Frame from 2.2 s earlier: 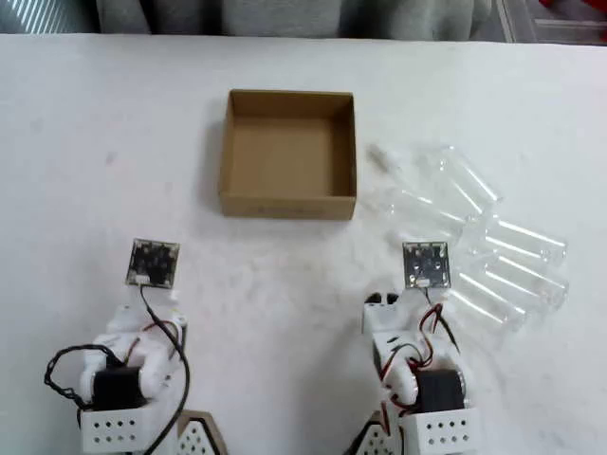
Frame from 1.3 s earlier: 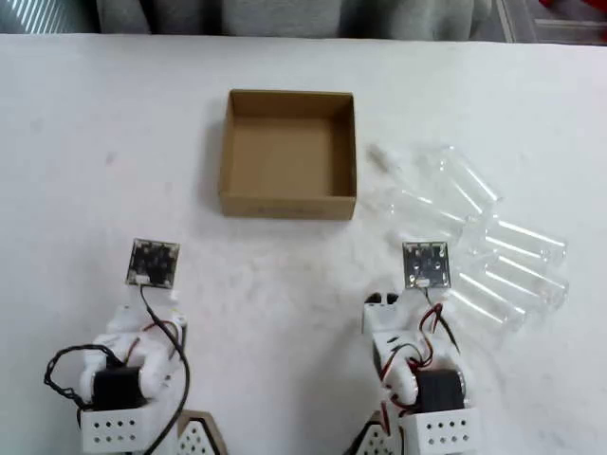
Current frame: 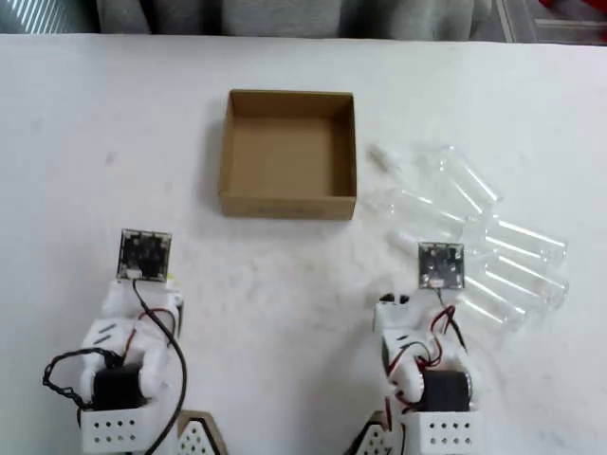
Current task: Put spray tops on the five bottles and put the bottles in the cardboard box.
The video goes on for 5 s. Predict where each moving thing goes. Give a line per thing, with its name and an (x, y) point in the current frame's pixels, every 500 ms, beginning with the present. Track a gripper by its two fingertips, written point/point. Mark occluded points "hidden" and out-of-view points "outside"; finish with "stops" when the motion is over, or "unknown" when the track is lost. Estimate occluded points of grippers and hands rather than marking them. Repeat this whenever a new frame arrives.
clear plastic bottle: (484, 298) (484, 298) hidden hidden hidden (484, 297) (484, 293) (484, 287) (479, 275) (476, 235) (469, 212)
white spray top: hidden hidden (418, 321) (418, 321) (418, 321) (418, 321) (418, 321) (415, 323) (401, 330) stops
white spray top: (386, 293) (386, 293) (386, 293) (386, 293) (386, 293) (386, 293) (386, 293) (386, 293) (384, 289) (377, 280) (375, 276)
white spray top: hidden hidden hidden (436, 305) (436, 305) (436, 305) (436, 305) (433, 307) (420, 317) stops
right gripper: (390, 297)/(403, 298) (425, 273)/(459, 266) (447, 265)/(483, 248) (462, 275)/(500, 251) (470, 291)/(507, 264) (476, 306)/(511, 276) (476, 310)/(507, 280) (476, 306)/(507, 276) (469, 291)/(503, 272) (461, 248)/(499, 235) (451, 215)/(491, 211)

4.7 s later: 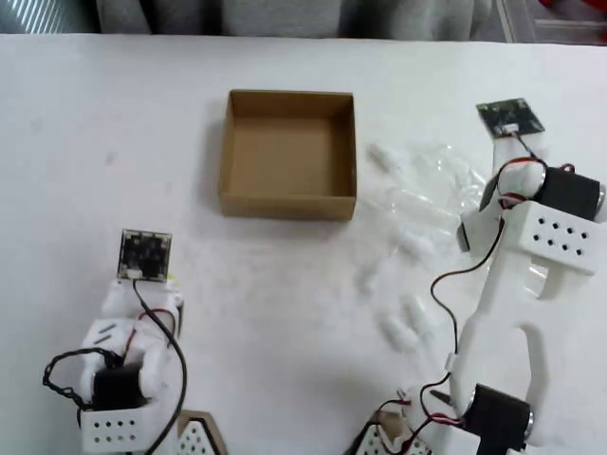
clear plastic bottle: (476, 220) (465, 207) (364, 235) (342, 247) (339, 254) (337, 261) (341, 263) (342, 264) (340, 264) (336, 265) (332, 265)
left gripper: (152, 282)/(168, 281) (152, 282)/(168, 281) (152, 282)/(168, 281) (152, 282)/(168, 281) (152, 282)/(168, 281) (152, 282)/(168, 281) (149, 271)/(165, 270) (141, 254)/(156, 254) (139, 250)/(155, 250) (145, 256)/(160, 257) (151, 262)/(166, 263)
right gripper: (460, 230)/(499, 220) (445, 205)/(486, 205) (344, 243)/(384, 237) (322, 255)/(362, 246) (319, 260)/(359, 249) (317, 265)/(356, 252) (344, 267)/(380, 257) (358, 265)/(393, 257) (357, 264)/(391, 257) (354, 265)/(387, 259) (351, 266)/(383, 260)

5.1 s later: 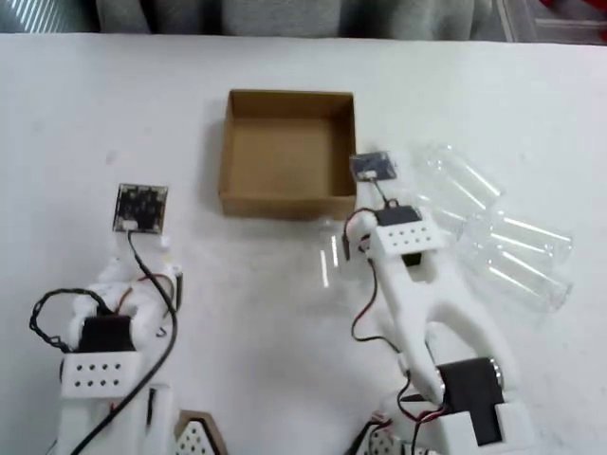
clear plastic bottle: (331, 265) (320, 272) (308, 279) (294, 282) (280, 281) (267, 280) (256, 281) (259, 282) (266, 282) (271, 283) (272, 285)
left gripper: (152, 264)/(167, 264) (152, 264)/(167, 264) (152, 264)/(170, 264) (152, 264)/(184, 264) (152, 264)/(184, 262) (152, 264)/(184, 262) (168, 253)/(205, 255) (213, 255)/(257, 264) (230, 260)/(273, 265) (226, 247)/(276, 248) (238, 249)/(286, 252)
right gripper: (350, 266)/(382, 261) (320, 282)/(350, 271) (300, 293)/(328, 279) (318, 286)/(348, 275) (307, 284)/(338, 274) (294, 283)/(324, 273) (287, 288)/(316, 277) (288, 288)/(317, 277) (295, 285)/(325, 275) (300, 282)/(330, 272) (304, 280)/(335, 271)

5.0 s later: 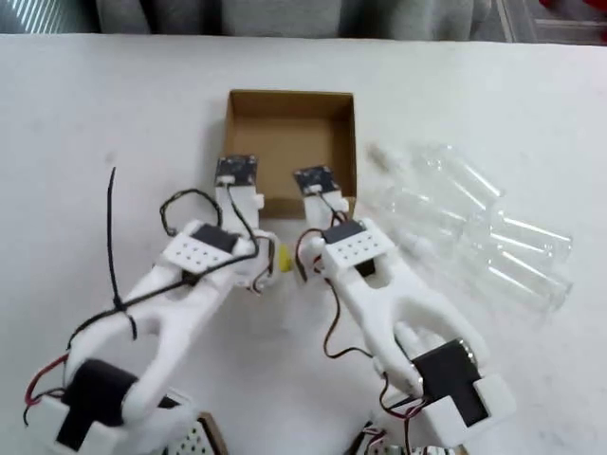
clear plastic bottle: (272, 285) (269, 288) (266, 290) (248, 289) (233, 288) (226, 294) (225, 296) (227, 285) (229, 282) (229, 280) (225, 278)
left gripper: (238, 249)/(286, 252) (243, 256)/(286, 259) (248, 262)/(286, 267) (238, 259)/(277, 263) (231, 259)/(272, 265) (223, 261)/(265, 268) (217, 275)/(264, 284) (215, 278)/(264, 288) (215, 276)/(262, 285) (215, 272)/(259, 280) (211, 260)/(254, 267)
right gripper: (304, 280)/(335, 271) (304, 280)/(334, 271) (303, 280)/(333, 271) (306, 277)/(337, 270) (307, 277)/(339, 269) (307, 277)/(339, 269) (307, 277)/(339, 269) (307, 277)/(339, 269) (307, 277)/(339, 269) (314, 278)/(345, 270) (345, 283)/(377, 273)

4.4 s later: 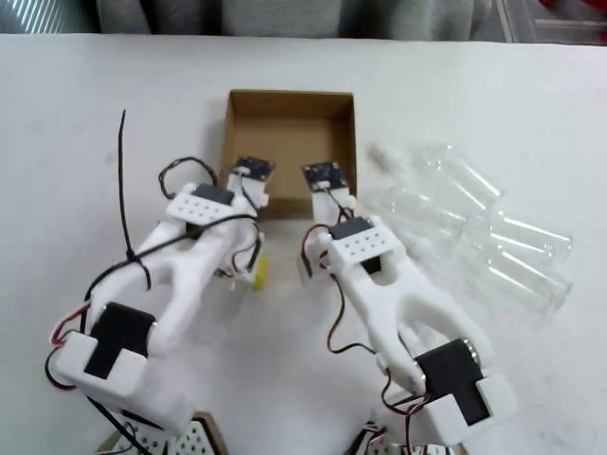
white spray top: (425, 338) hidden hidden hidden hidden hidden hidden (440, 305) (439, 309) (437, 309) (430, 305)
left gripper: (216, 274)/(260, 282) (212, 263)/(255, 269) (208, 251)/(250, 256) (206, 245)/(248, 248) stops
right gripper: (307, 277)/(339, 269) (339, 282)/(371, 272) (371, 287)/(403, 275) (396, 304)/(426, 285) (398, 327)/(426, 305) (400, 340)/(425, 318) (428, 323)/(456, 309) (487, 306)/(518, 305) (505, 308)/(534, 312) (504, 290)/(525, 293) (454, 225)/(476, 229)

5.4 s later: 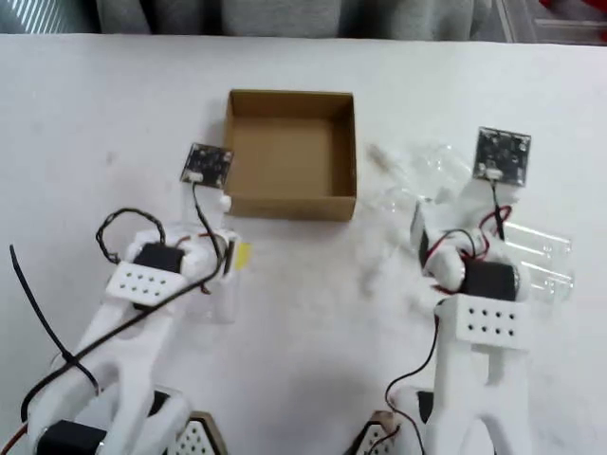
clear plastic bottle: (219, 278) (219, 278) (219, 278) (224, 254) (229, 230) (234, 212) (241, 217) (247, 221) stops
white spray top: (444, 201) (371, 169) (339, 149) (335, 139) (332, 129) (325, 120) (306, 111) (292, 110) (295, 135) (291, 136) (275, 138)
left gripper: (206, 246)/(248, 249) (206, 246)/(248, 249) (206, 246)/(248, 249) (211, 226)/(255, 233) (215, 206)/(262, 217) (221, 191)/(269, 205) (229, 195)/(276, 212) (235, 199)/(281, 219) (236, 203)/(279, 225) (236, 203)/(279, 225) (235, 203)/(275, 227)
right gripper: (431, 201)/(456, 205) (355, 172)/(384, 172) (321, 142)/(352, 138) (317, 133)/(349, 129) (312, 125)/(346, 120) (305, 115)/(341, 110) (284, 102)/(324, 98) (268, 99)/(312, 95) (269, 129)/(314, 122) (266, 131)/(310, 123) (252, 134)/(290, 126)

